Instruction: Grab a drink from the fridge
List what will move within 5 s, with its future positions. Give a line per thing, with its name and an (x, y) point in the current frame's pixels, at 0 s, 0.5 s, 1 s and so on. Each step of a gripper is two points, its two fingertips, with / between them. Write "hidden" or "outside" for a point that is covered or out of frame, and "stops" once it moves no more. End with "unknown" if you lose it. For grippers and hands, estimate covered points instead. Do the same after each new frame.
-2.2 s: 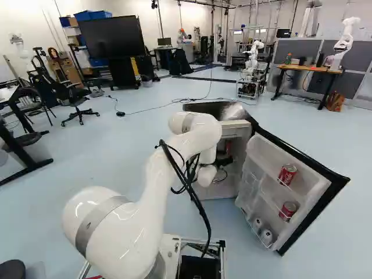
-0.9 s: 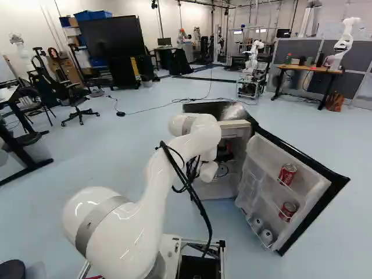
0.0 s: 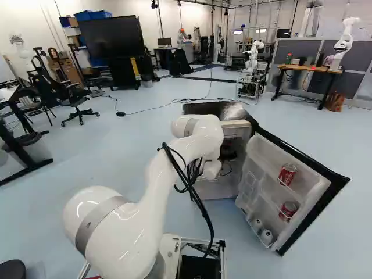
red soda can: (228, 147) (228, 147) (228, 147) (228, 147) (228, 147) (228, 147) (228, 147) (228, 148) (227, 148) (224, 149) (220, 150)
robot gripper: (221, 145)/(237, 151) (221, 145)/(237, 151) (222, 145)/(237, 150) (223, 145)/(237, 150) (224, 145)/(235, 150) (225, 146)/(234, 150) (226, 146)/(232, 149) (225, 147)/(232, 150) (224, 147)/(231, 150) (221, 148)/(229, 151) (216, 149)/(225, 152)

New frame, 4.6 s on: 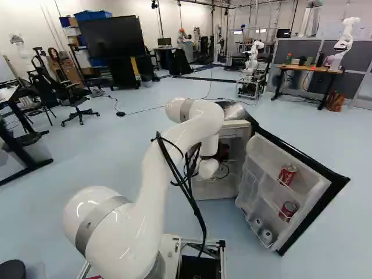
red soda can: (224, 149) (219, 151) (214, 151) (209, 151) (205, 151) (202, 151) (201, 147) (201, 140) (201, 133) (201, 126) (201, 119)
robot gripper: (220, 148)/(228, 151) (215, 149)/(224, 152) (210, 149)/(219, 152) (204, 149)/(215, 153) (200, 150)/(211, 154) (196, 150)/(208, 154) (195, 146)/(208, 150) (195, 140)/(208, 144) (195, 133)/(208, 137) (194, 126)/(208, 130) (194, 119)/(208, 123)

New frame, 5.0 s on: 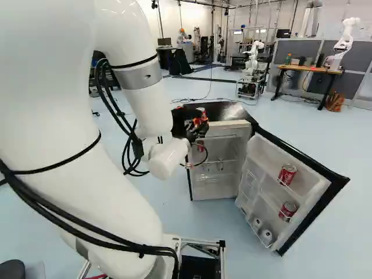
robot gripper: (194, 119)/(208, 123) (192, 115)/(205, 118) (190, 113)/(202, 116) (189, 113)/(202, 116) (190, 113)/(202, 116) (191, 114)/(204, 116) (188, 115)/(207, 116) (187, 117)/(209, 119) (189, 121)/(214, 123) (198, 125)/(226, 128) (201, 126)/(230, 130)

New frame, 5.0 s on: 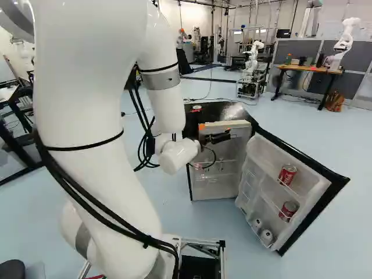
red soda can: (197, 115) (197, 114) (196, 113) (192, 112) (187, 111) (186, 110) hidden hidden hidden hidden (186, 110)
mini fridge door: (285, 189) (284, 188) (281, 187) (274, 184) (267, 181) stops
robot gripper: (201, 126)/(230, 130) (201, 126)/(230, 130) (201, 126)/(230, 130) (201, 126)/(230, 130) (201, 126)/(230, 130) (202, 123)/(231, 126) (208, 119)/(237, 122) (218, 116)/(248, 120) (228, 115)/(258, 121) (238, 116)/(269, 124) (246, 117)/(278, 127)

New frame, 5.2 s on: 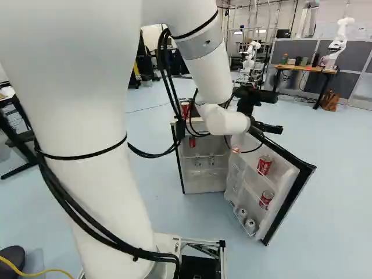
robot gripper: (249, 117)/(282, 128) (252, 118)/(287, 129) (256, 118)/(291, 130) (259, 119)/(295, 130) (263, 121)/(298, 132) (264, 125)/(295, 138) (266, 128)/(295, 144) (268, 133)/(295, 149) (269, 137)/(295, 154) stops

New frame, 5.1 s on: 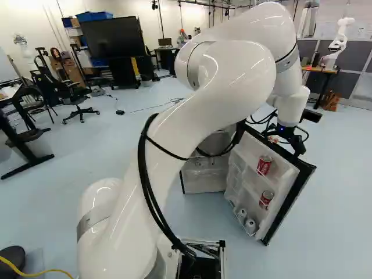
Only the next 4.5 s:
mini fridge door: (265, 180) (262, 182) (257, 183) (252, 184) (245, 185) (236, 185) (227, 184) (221, 183) (217, 181) (214, 180)
robot gripper: (269, 139)/(294, 156) (267, 139)/(291, 159) (265, 141)/(289, 162) (262, 144)/(286, 164) (257, 147)/(282, 167) (251, 150)/(277, 170) (244, 153)/(270, 173) (238, 156)/(263, 176) (229, 159)/(253, 178) (219, 163)/(243, 181)

